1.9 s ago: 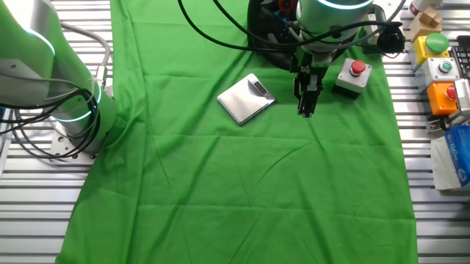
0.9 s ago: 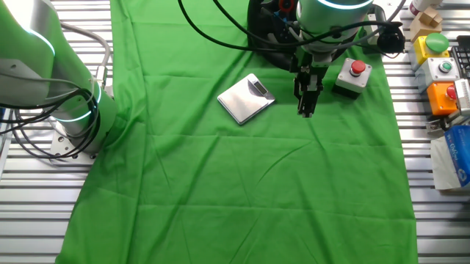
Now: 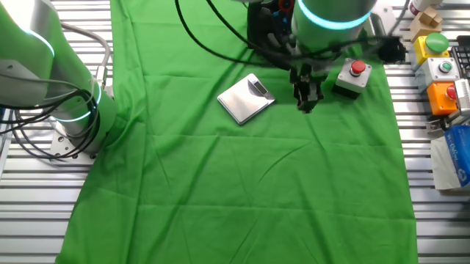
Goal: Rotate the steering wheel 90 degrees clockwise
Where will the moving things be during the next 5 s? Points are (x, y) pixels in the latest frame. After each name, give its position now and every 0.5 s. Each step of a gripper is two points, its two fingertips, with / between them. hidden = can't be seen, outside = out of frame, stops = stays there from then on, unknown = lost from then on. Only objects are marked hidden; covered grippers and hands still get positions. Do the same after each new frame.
gripper: (296, 80)/(302, 109) (298, 90)/(300, 99) (299, 94)/(299, 94) (298, 93)/(298, 93) (297, 93)/(297, 93) (298, 93)/(298, 93) (298, 93)/(298, 93) (298, 93)/(298, 93) (299, 93)/(299, 93) (298, 93)/(298, 93) (302, 76)/(302, 76)

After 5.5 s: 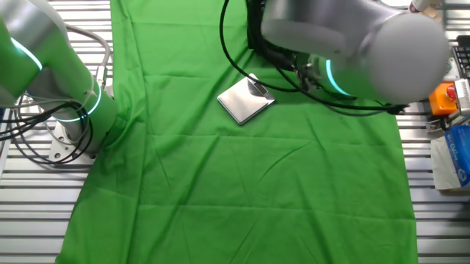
gripper: (295, 63)/(295, 63) (285, 56)/(285, 56) (282, 48)/(282, 48) (281, 48)/(281, 48) (282, 49)/(282, 49) (282, 48)/(282, 48) (279, 46)/(279, 46) (272, 44)/(272, 44) (269, 40)/(269, 40) (268, 33)/(268, 33) (267, 19)/(267, 19)

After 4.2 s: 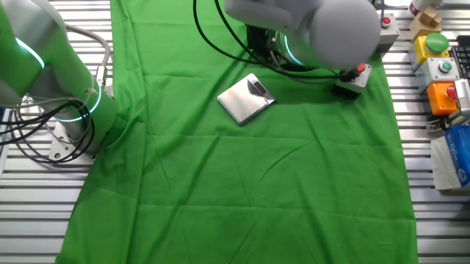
gripper: (268, 37)/(268, 37) (268, 28)/(268, 28) (269, 16)/(269, 16) (275, 5)/(275, 5) outside outside outside outside outside outside (276, 8)/(276, 8)

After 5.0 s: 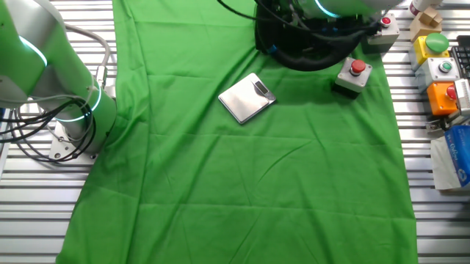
gripper: (275, 6)/(275, 6) (276, 17)/(276, 17) (276, 34)/(276, 34) (278, 39)/(278, 39) (278, 42)/(278, 42) (279, 43)/(279, 43) (276, 45)/(276, 45) (273, 46)/(273, 46) (271, 43)/(271, 43) (268, 39)/(268, 39) (269, 33)/(269, 33)

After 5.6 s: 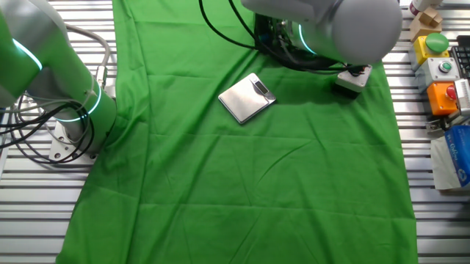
gripper: (270, 19)/(270, 19) (272, 20)/(272, 20) (272, 22)/(272, 22) (270, 19)/(271, 28) (266, 14)/(273, 33) (263, 15)/(274, 33) (263, 15)/(275, 33) (263, 15)/(275, 33) (263, 20)/(275, 37) (267, 36)/(276, 48) (267, 34)/(275, 47)

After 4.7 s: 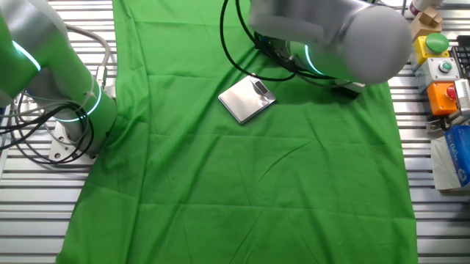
gripper: (266, 35)/(275, 47) (266, 33)/(274, 45) (266, 32)/(274, 45) (264, 30)/(274, 41) (264, 31)/(276, 41) (264, 32)/(277, 40) (264, 33)/(277, 40) (258, 28)/(271, 34) (253, 23)/(273, 32) (256, 18)/(272, 26) (256, 12)/(269, 19)

